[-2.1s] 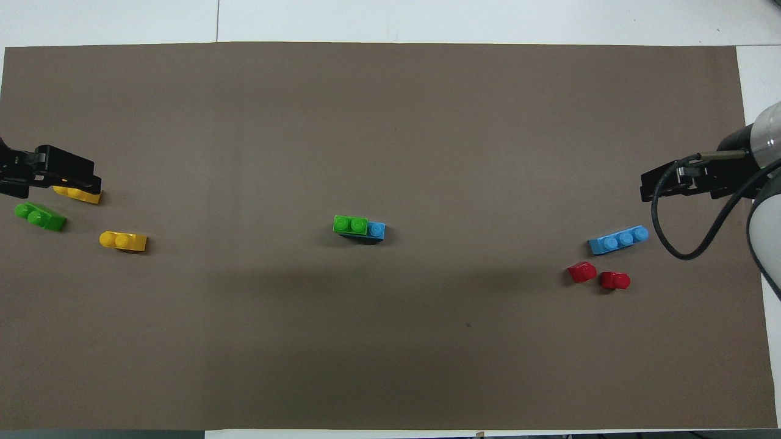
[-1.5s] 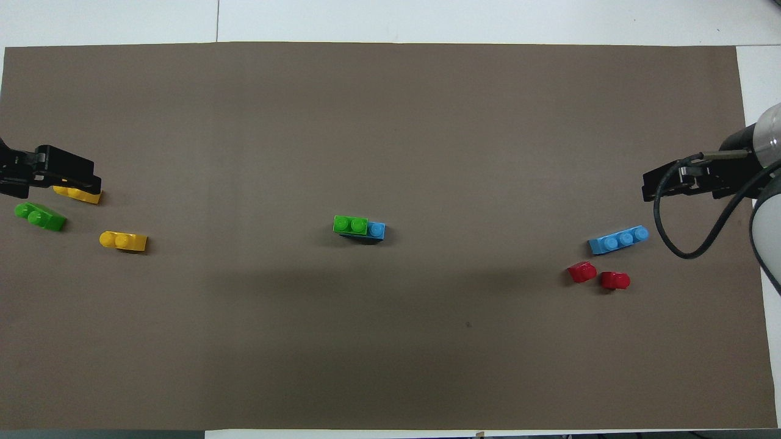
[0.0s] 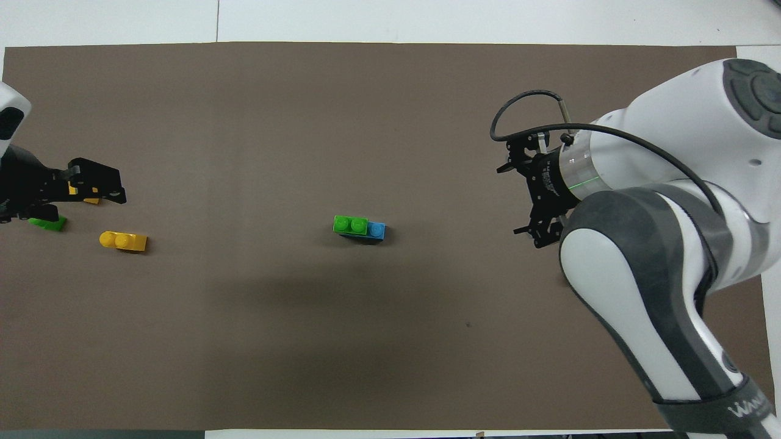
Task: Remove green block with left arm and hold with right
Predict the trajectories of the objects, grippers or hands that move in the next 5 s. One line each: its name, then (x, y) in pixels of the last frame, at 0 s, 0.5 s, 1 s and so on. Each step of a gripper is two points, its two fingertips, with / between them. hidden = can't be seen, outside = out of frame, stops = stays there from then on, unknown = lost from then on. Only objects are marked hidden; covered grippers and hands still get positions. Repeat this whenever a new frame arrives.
green block: (351, 226) (351, 226) (351, 226) (351, 226) (351, 226) (351, 226) (351, 226) (351, 226) (352, 226) (349, 222) (308, 205)
robot's left gripper: (118, 195)/(54, 212) (186, 203)/(136, 242) (246, 202)/(222, 255) (297, 216)/(292, 269) (317, 211)/(323, 260) (325, 201)/(335, 247) (331, 203)/(340, 247) (336, 206)/(344, 250) (341, 213)/(346, 246) (343, 215)/(345, 232) (302, 189)/(305, 207)
robot's right gripper: (517, 227)/(501, 172) (451, 236)/(446, 184) (417, 243)/(415, 195) (398, 251)/(397, 206) (387, 251)/(387, 207) (381, 251)/(382, 209) (377, 246)/(378, 215) (375, 238)/(376, 222) stops

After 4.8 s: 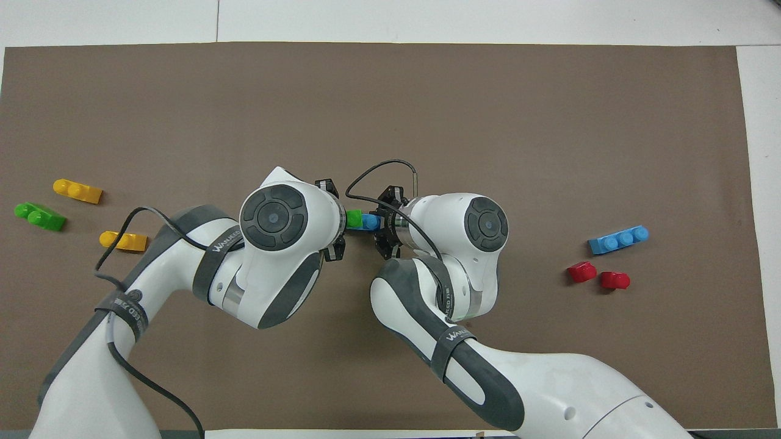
green block: (345, 218) (268, 191) (174, 184) (135, 185) (139, 185) (145, 185) stops
blue block: (358, 222) (363, 216) (442, 185) (532, 175) (561, 186) (561, 194) stops
robot's left gripper: (336, 209)/(339, 226) (261, 181)/(265, 200) (165, 171)/(164, 190) (124, 173)/(121, 192) (136, 172)/(131, 189) (146, 172)/(142, 188) (138, 170)/(133, 185) (141, 169)/(134, 184) (141, 155)/(123, 192) (129, 148)/(99, 185) (135, 148)/(90, 177)
robot's right gripper: (372, 230)/(373, 215) (377, 227)/(378, 211) (455, 192)/(453, 175) (551, 177)/(546, 160) (574, 192)/(569, 177) (574, 198)/(569, 183) (574, 209)/(565, 180) (597, 193)/(583, 149) (638, 188)/(602, 149) (673, 198)/(614, 188) (686, 199)/(624, 200)

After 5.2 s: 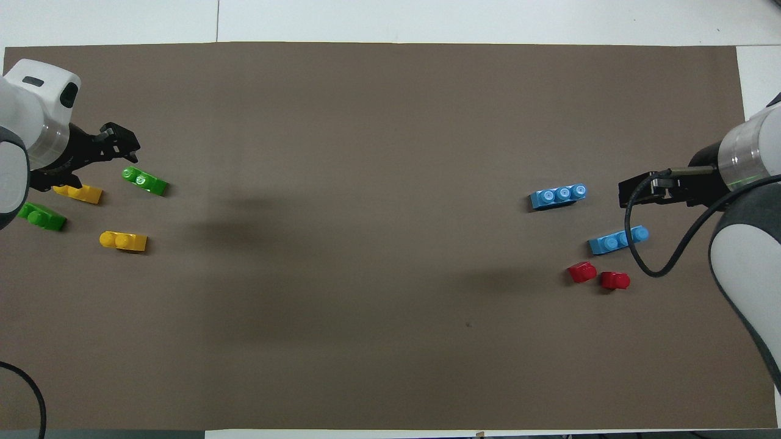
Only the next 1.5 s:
robot's left gripper: (129, 156)/(78, 180) (100, 189)/(34, 202) (88, 212)/(19, 222) (88, 205)/(22, 213)

